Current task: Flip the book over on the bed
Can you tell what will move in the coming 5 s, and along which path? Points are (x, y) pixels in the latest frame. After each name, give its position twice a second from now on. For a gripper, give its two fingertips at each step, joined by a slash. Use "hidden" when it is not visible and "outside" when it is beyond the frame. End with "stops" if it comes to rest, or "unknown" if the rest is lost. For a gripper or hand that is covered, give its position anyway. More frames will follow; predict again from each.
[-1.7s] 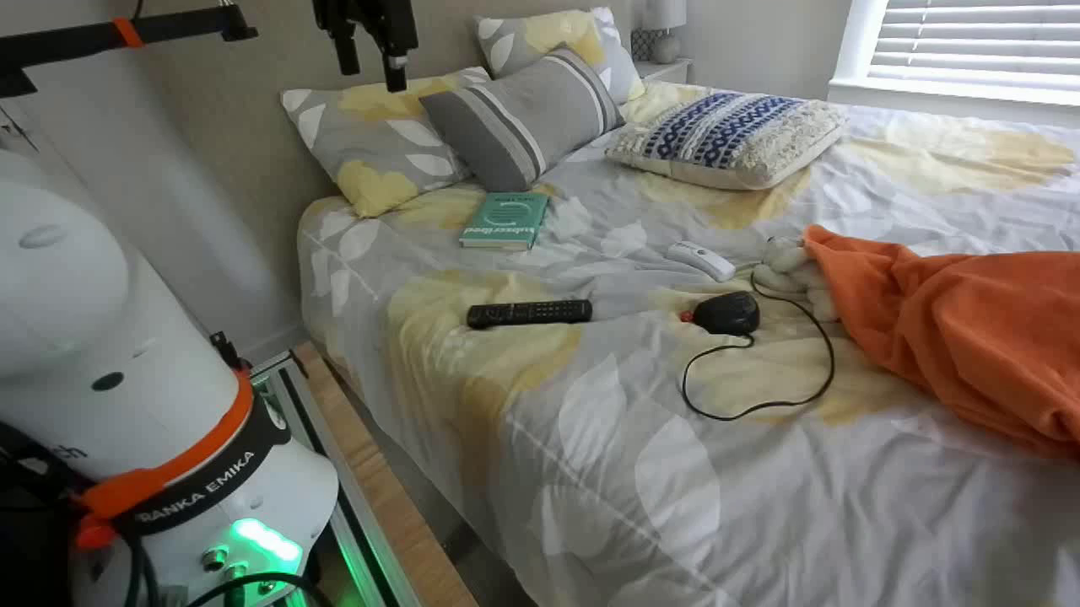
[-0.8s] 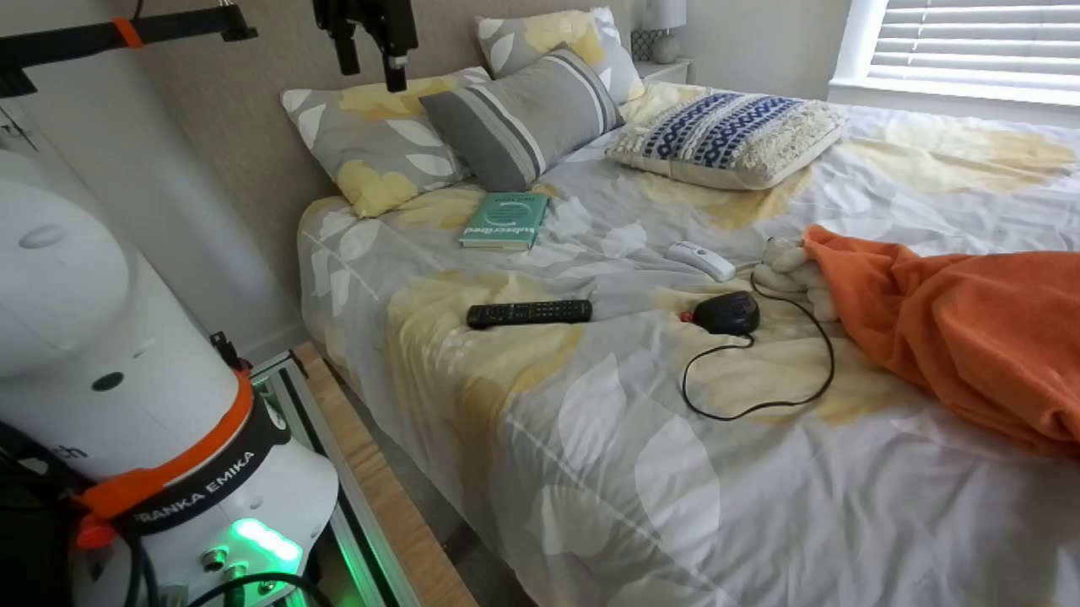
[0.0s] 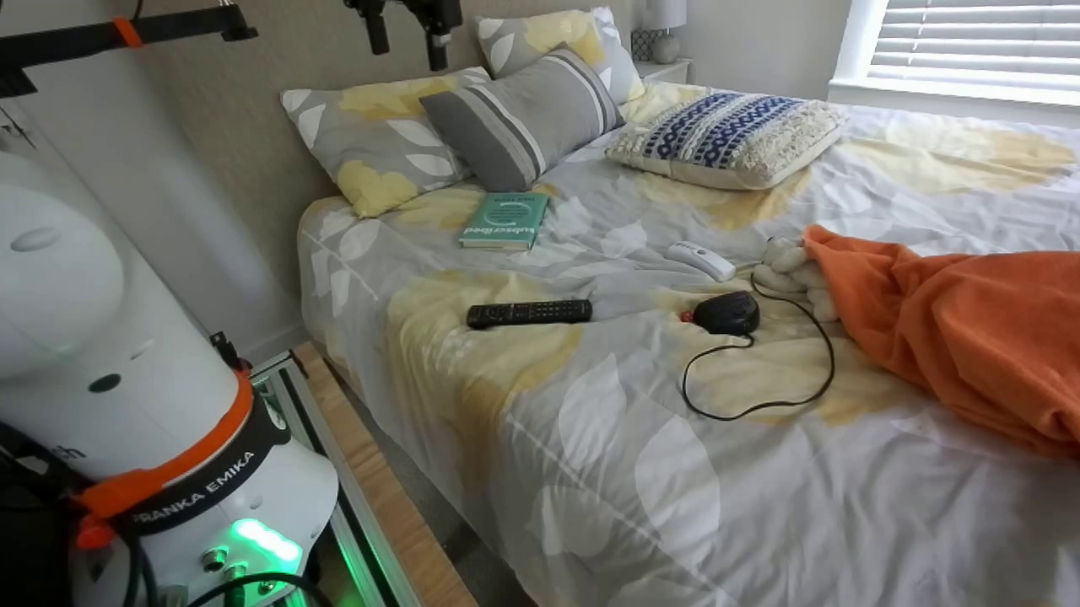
gripper: (441, 70)/(387, 56) (544, 59)/(482, 38) (532, 102)/(485, 71) (530, 122)/(487, 89) (529, 120)/(486, 87) (530, 147)/(492, 115) (540, 192)/(508, 166) (544, 216)/(514, 191) (546, 217)/(517, 193) (544, 223)/(515, 200) (535, 229)/(513, 210)

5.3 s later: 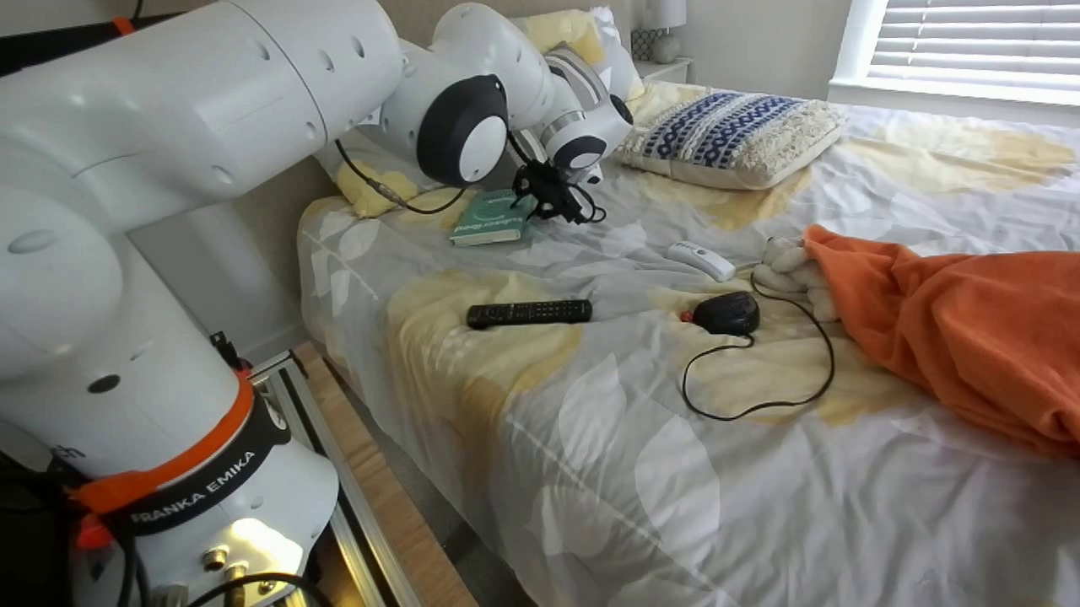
teal book: (493, 217) (491, 203) (504, 186) (550, 171) (607, 158) (620, 175) (622, 184) (624, 183) (627, 180) (624, 174) (619, 167)
gripper: (526, 221)/(514, 209) (521, 192)/(513, 184) (523, 174)/(515, 166) (572, 140)/(562, 136) (619, 116)/(608, 117) (622, 142)/(612, 145) (625, 139)/(614, 142) (625, 147)/(615, 149) (629, 138)/(619, 140) stops

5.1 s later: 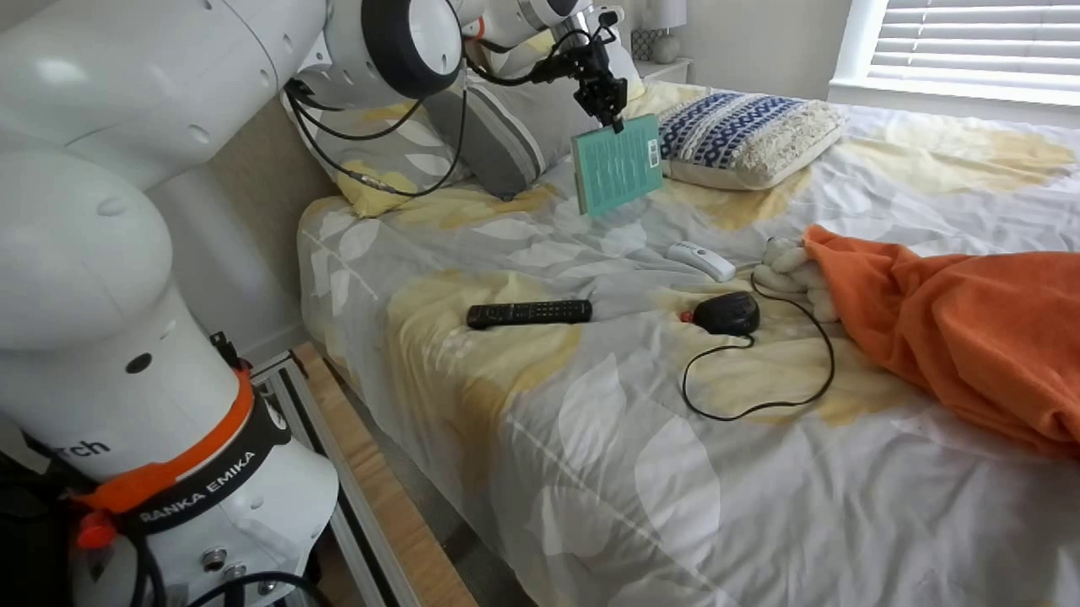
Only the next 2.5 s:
teal book: (618, 165) (610, 182) (601, 187) (589, 202) stops
gripper: (622, 130)/(614, 131) (614, 151)/(606, 151) (604, 150)/(592, 148) (586, 142)/(564, 128) (599, 143)/(576, 136) (595, 125)/(567, 124)

